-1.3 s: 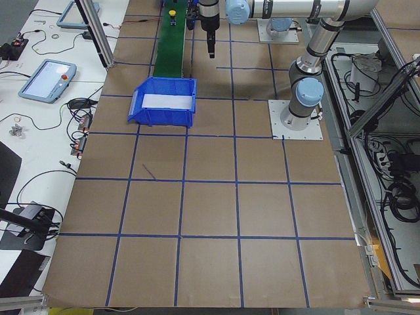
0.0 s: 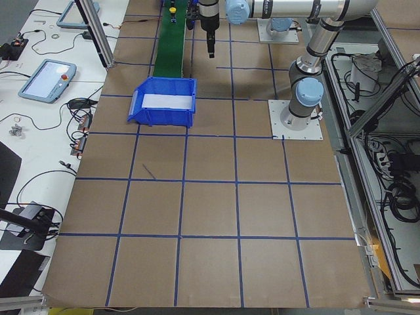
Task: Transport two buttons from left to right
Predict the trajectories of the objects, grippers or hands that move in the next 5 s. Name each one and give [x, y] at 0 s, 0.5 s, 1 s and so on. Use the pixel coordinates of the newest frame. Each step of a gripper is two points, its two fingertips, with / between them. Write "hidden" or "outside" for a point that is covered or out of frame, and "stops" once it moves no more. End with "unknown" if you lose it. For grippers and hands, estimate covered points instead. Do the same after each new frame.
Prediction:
yellow push button: [173, 14] [173, 14] [172, 11] [169, 4] hidden hidden hidden hidden hidden hidden hidden
robot's right gripper: [172, 6]/outside [172, 11]/[173, 4] [174, 14]/[174, 9] [170, 7]/[170, 4] outside outside outside outside outside outside outside

